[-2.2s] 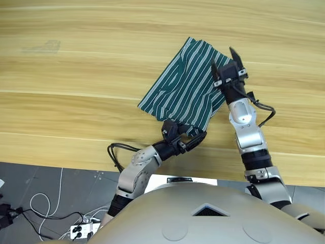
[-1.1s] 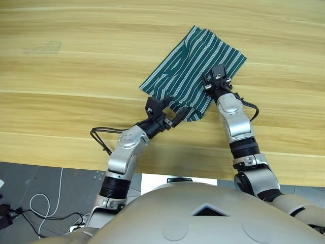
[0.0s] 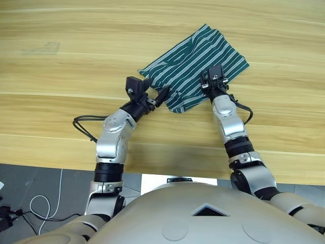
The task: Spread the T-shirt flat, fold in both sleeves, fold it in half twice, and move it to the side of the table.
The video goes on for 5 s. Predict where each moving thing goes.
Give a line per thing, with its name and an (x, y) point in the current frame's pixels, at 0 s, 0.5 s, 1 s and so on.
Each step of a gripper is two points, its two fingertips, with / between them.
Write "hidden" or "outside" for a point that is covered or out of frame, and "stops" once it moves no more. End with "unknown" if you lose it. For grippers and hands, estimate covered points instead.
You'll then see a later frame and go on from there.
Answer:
green striped T-shirt: (194, 69) (192, 68) (190, 68) (192, 69) (192, 70) (187, 83) (185, 97) (186, 105) (186, 105) (186, 112) (185, 113)
left gripper: (153, 79)/(170, 86) (170, 79)/(184, 90) (145, 76)/(161, 79) (123, 76)/(141, 77) (171, 78)/(186, 89) (167, 89)/(181, 101) (168, 102)/(183, 113) (180, 101)/(201, 110) (122, 69)/(144, 75) (138, 95)/(156, 103) (127, 97)/(148, 102)
right gripper: (202, 73)/(215, 67) (199, 72)/(214, 66) (199, 72)/(214, 66) (199, 72)/(214, 66) (198, 75)/(213, 69) (218, 55)/(236, 50) (223, 56)/(241, 51) (226, 85)/(243, 79) (255, 107)/(270, 99) (222, 98)/(234, 86) (218, 89)/(232, 77)

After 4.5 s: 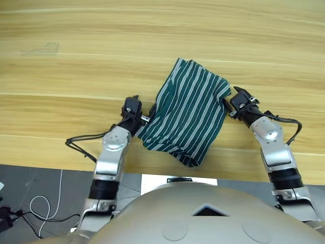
green striped T-shirt: (186, 112) (185, 113) (184, 114) (183, 111) (181, 105) (180, 104) (180, 107) stops
left gripper: (138, 95)/(156, 103) (127, 97)/(148, 102) (145, 107)/(163, 117) (169, 119)/(182, 136) (160, 112)/(171, 130) (147, 103)/(161, 123) (138, 98)/(155, 119) (135, 109)/(143, 127) (141, 120)/(142, 138) (149, 127)/(147, 142) (154, 131)/(151, 140)
right gripper: (222, 98)/(234, 86) (218, 89)/(232, 77) (210, 112)/(221, 99) (204, 134)/(211, 121) (202, 130)/(209, 116) (201, 131)/(209, 117) (202, 134)/(210, 118) (230, 126)/(236, 111) (227, 137)/(229, 123) (215, 145)/(214, 133) (209, 144)/(208, 136)

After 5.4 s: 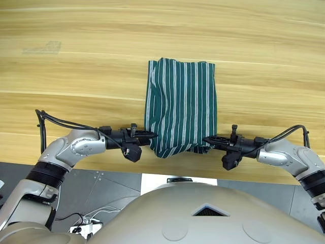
green striped T-shirt: (180, 107) (181, 105) (185, 111) (186, 99) (187, 87) (193, 75) (203, 68) (205, 66) (230, 71) (271, 79) (313, 87)
left gripper: (157, 135)/(155, 138) (157, 135)/(155, 137) (164, 141)/(161, 144) (158, 114)/(160, 117) (153, 87)/(158, 91) (128, 66)/(140, 68) (104, 69)/(124, 67) (113, 74)/(136, 69) (116, 76)/(139, 71) (108, 82)/(130, 75) (99, 87)/(122, 79)
right gripper: (205, 142)/(203, 139) (206, 135)/(204, 132) (211, 147)/(209, 144) (208, 116)/(209, 110) (204, 84)/(210, 77) (209, 62)/(224, 51) (227, 48)/(249, 41) (207, 57)/(227, 46) outside outside outside

